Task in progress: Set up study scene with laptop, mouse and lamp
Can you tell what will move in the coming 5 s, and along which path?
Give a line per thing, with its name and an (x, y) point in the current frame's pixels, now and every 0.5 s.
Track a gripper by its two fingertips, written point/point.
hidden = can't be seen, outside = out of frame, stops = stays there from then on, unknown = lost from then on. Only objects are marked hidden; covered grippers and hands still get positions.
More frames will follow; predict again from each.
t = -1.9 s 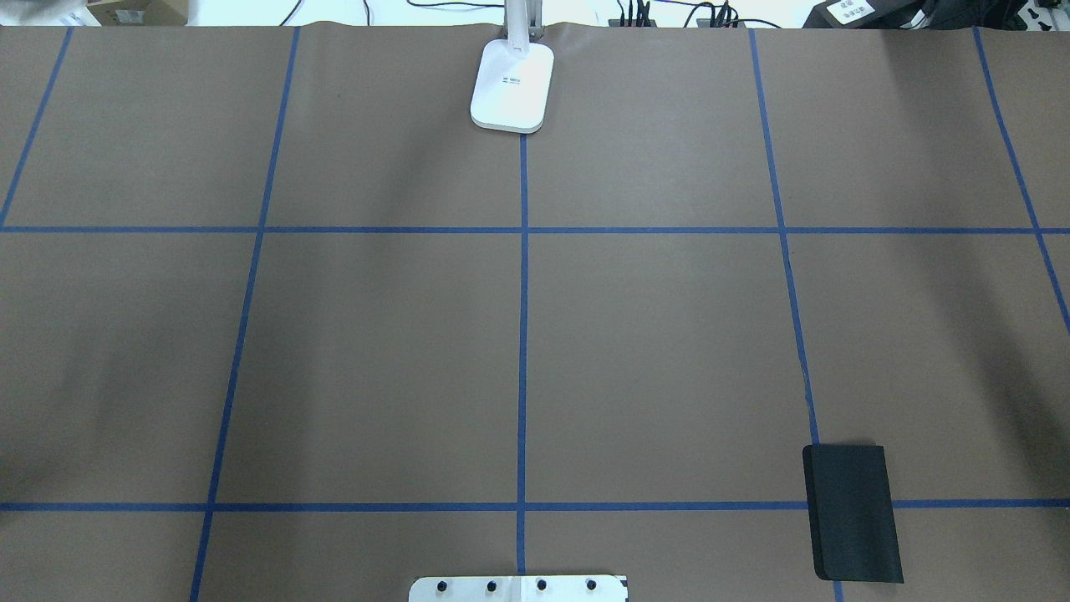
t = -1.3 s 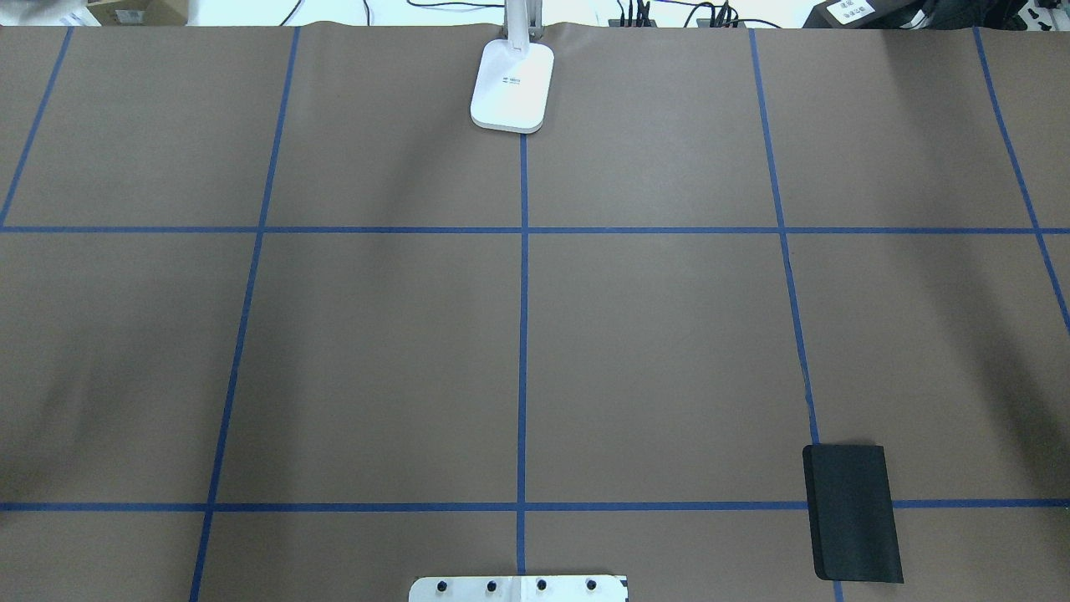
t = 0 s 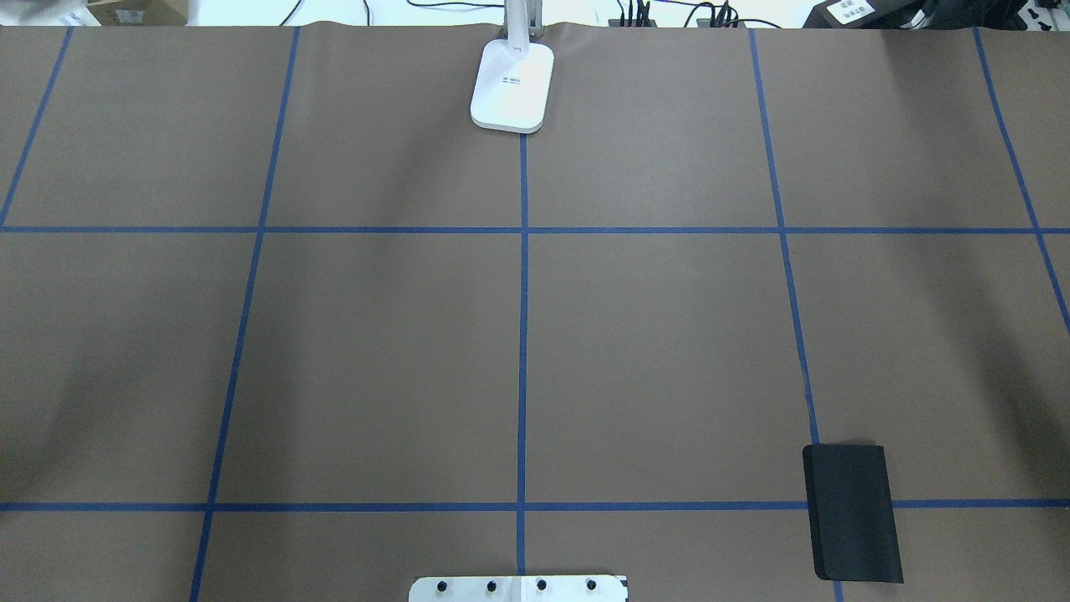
open gray laptop: hidden hidden hidden hidden (3, 488) (19, 410) (48, 311) (108, 274) (175, 249) (238, 228) (281, 200)
robot's left gripper: outside outside outside outside outside outside outside (19, 148)/(18, 152) (117, 133)/(116, 137) (212, 106)/(212, 110) (274, 83)/(273, 88)

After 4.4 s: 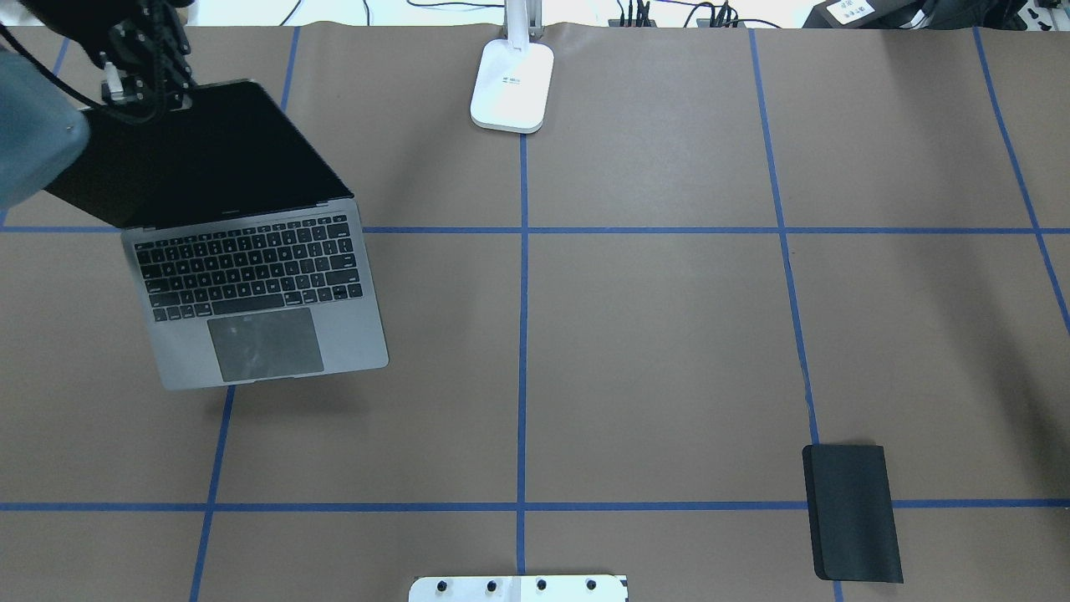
open gray laptop: (232, 232) (276, 201) (316, 218) (334, 221) (333, 209) (339, 217) stops
robot's left gripper: (204, 111)/(203, 115) (266, 81)/(265, 85) (330, 105)/(329, 109) (348, 110)/(348, 114) (345, 96)/(345, 100) (363, 111)/(362, 115) (365, 114)/(364, 118) (372, 112)/(372, 116) (372, 113)/(371, 117) (372, 118)/(371, 122) (377, 124)/(377, 127)

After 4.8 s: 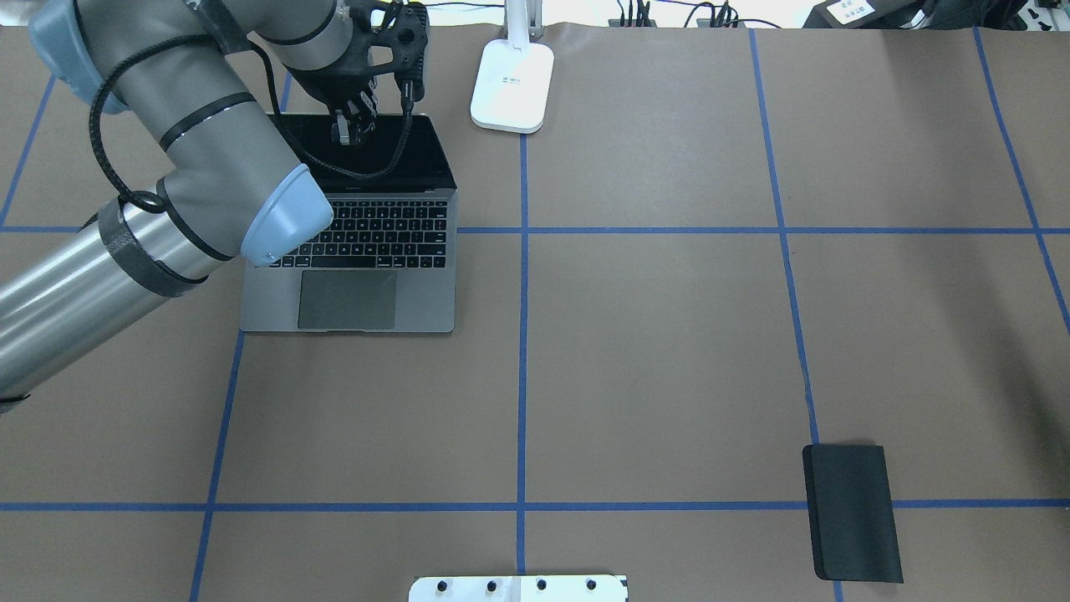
robot's left gripper: (375, 122)/(374, 126) (378, 126)/(377, 130) (378, 129)/(378, 133) (381, 130)/(381, 134) (383, 124)/(382, 139) (384, 115)/(384, 142) (338, 87)/(347, 160) (212, 137)/(239, 204) (56, 182)/(106, 226) outside outside
robot's right gripper: outside outside outside outside outside outside outside (1030, 223)/outside (1026, 265)/outside (1015, 371)/outside (944, 398)/(999, 399)

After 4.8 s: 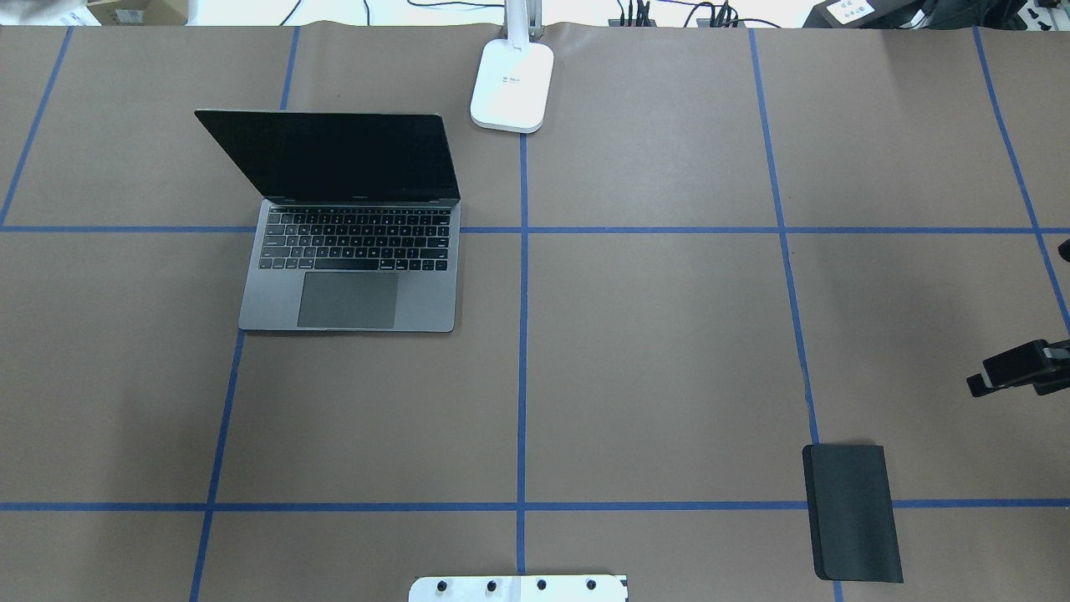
robot's right gripper: (971, 389)/(1030, 387) (904, 428)/(954, 428) (888, 455)/(936, 451) (875, 484)/(924, 476) (873, 499)/(918, 492) (866, 496)/(911, 490) (861, 491)/(905, 485) (866, 490)/(903, 486) (862, 486)/(890, 483) (856, 473)/(883, 471) (857, 476)/(884, 474)

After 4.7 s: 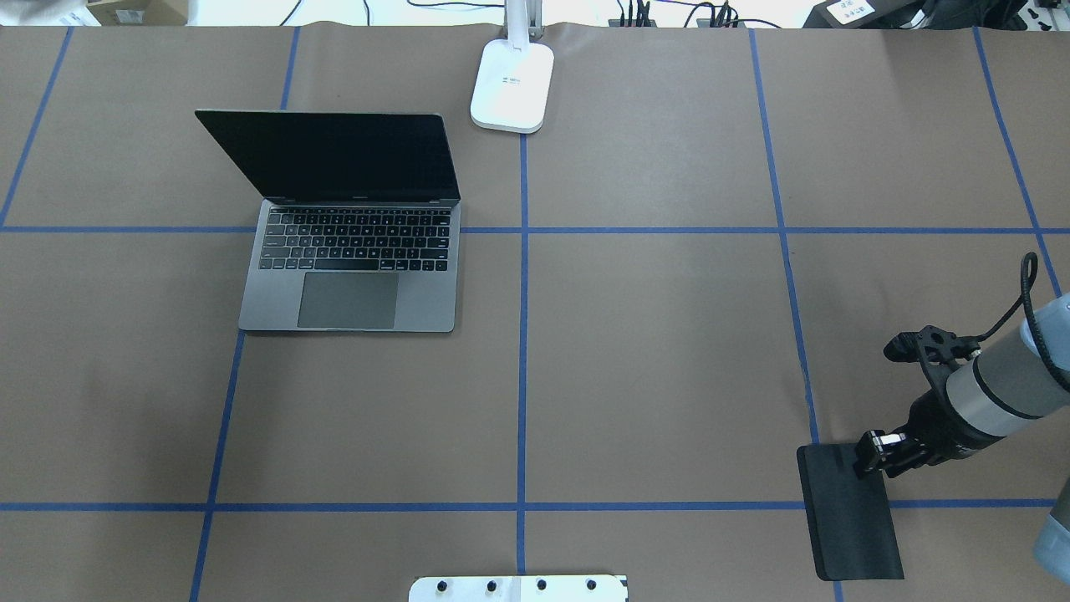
black mouse pad: (849, 510) (849, 510) (849, 510) (849, 510) (849, 510) (849, 510) (846, 511) (848, 505) (845, 477) (841, 416) (801, 326)
robot's right gripper: (857, 472)/(884, 470) (856, 480)/(884, 478) (855, 485)/(883, 483) (857, 485)/(886, 482) (858, 487)/(886, 484) (859, 492)/(888, 489) (866, 490)/(880, 489) (869, 481)/(875, 481) (868, 462)/(872, 462) (874, 402)/(877, 402) (815, 302)/(819, 301)

